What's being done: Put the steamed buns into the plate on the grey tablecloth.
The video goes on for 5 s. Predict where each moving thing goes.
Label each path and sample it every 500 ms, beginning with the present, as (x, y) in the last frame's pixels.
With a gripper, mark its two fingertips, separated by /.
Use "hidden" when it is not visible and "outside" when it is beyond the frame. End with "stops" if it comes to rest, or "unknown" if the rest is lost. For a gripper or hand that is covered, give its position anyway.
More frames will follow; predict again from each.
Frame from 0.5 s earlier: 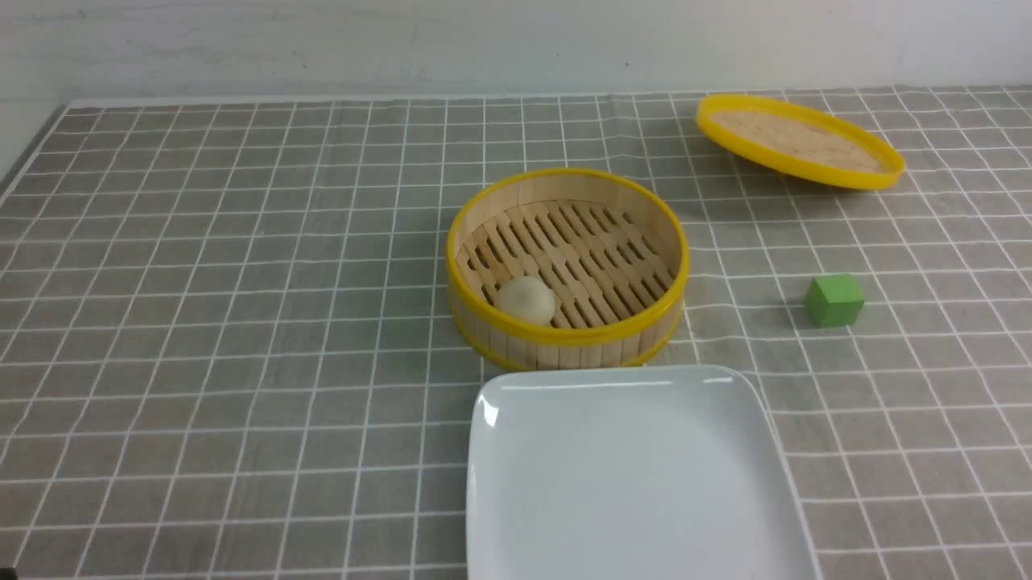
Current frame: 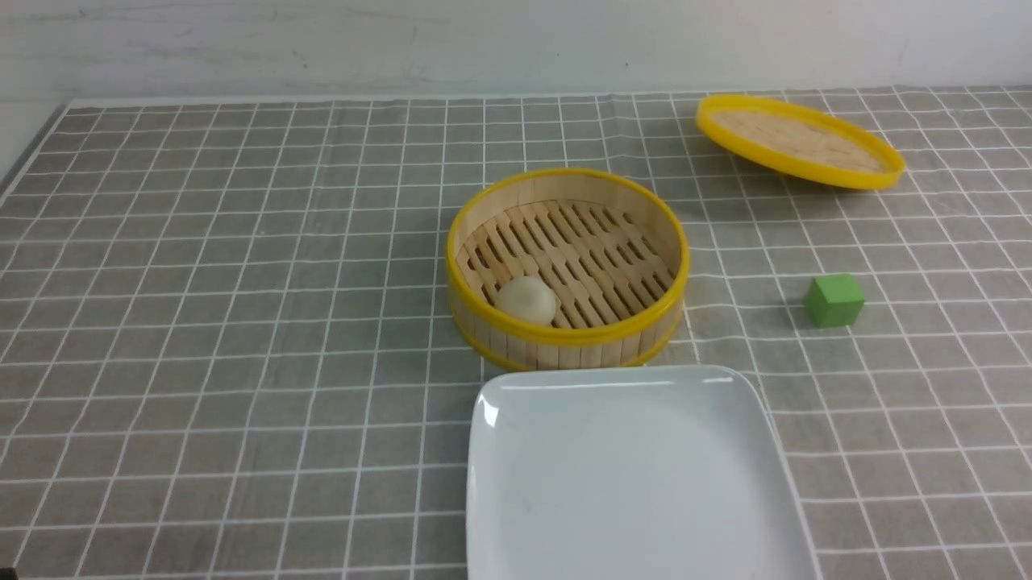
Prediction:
white steamed bun: (526, 301) (526, 301) (526, 301) (526, 301) (526, 301) (526, 301) (526, 301) (526, 301) (514, 264) (485, 171) (574, 402)
robot's left gripper: outside outside (64, 553)/(68, 529) (16, 493)/(16, 491) (192, 460)/(205, 454) (320, 262)/(358, 245) (487, 223)/(526, 226) (508, 277)/(558, 282) (513, 256)/(517, 256) (491, 152)/(495, 152) (600, 474)/(615, 478)

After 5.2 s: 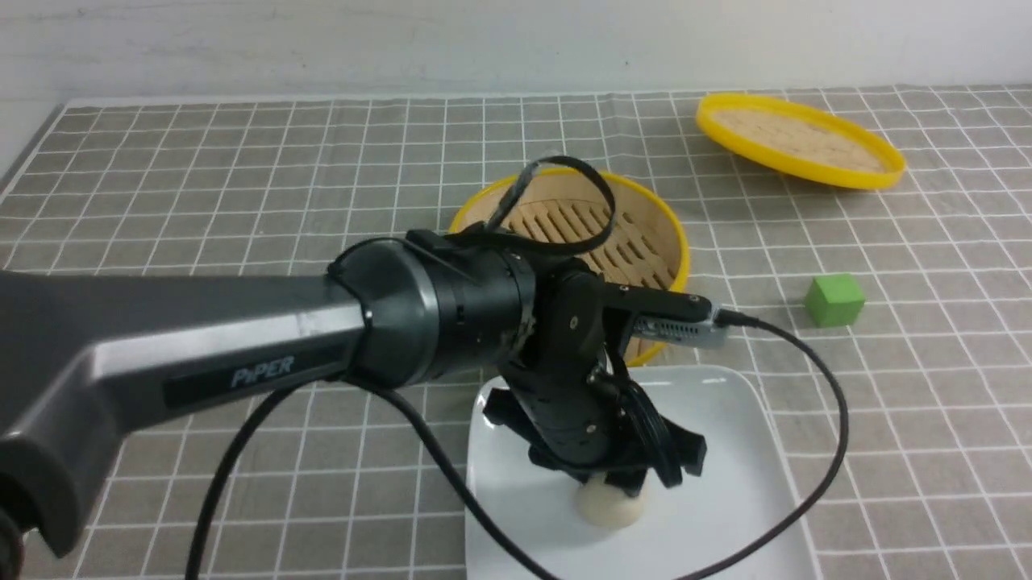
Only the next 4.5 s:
robot's left gripper: (597, 473)/(638, 483) (615, 247)/(693, 265) (395, 186)/(395, 187) (488, 360)/(488, 360) (437, 449)/(439, 450) (128, 472)/(133, 473) (14, 577)/(22, 576) outside stops

